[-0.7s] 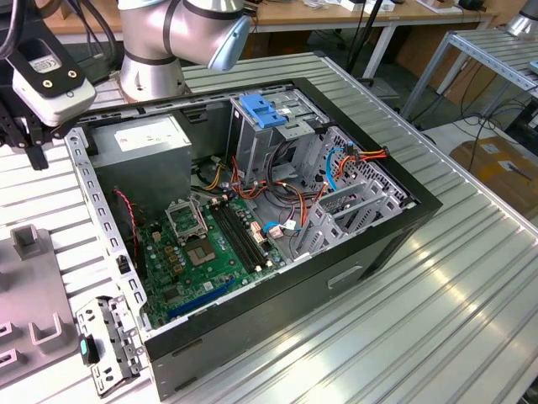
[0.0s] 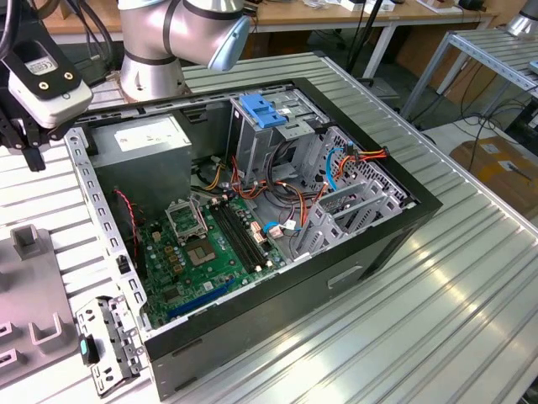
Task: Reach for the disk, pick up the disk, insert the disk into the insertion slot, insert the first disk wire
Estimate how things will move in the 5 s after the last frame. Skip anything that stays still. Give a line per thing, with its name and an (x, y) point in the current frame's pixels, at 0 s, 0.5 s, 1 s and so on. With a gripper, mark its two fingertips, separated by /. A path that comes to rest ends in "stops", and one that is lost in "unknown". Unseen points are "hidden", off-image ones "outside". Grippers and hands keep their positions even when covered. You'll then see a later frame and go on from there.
gripper: (41, 171)/(40, 171) (38, 172)/(38, 172) (36, 173)/(36, 173) (34, 174)/(34, 174) (32, 175)/(31, 175) (30, 176)/(29, 176) (28, 177)/(27, 177) (25, 178)/(24, 178) (11, 182)/(11, 182) (4, 182)/(3, 182) outside

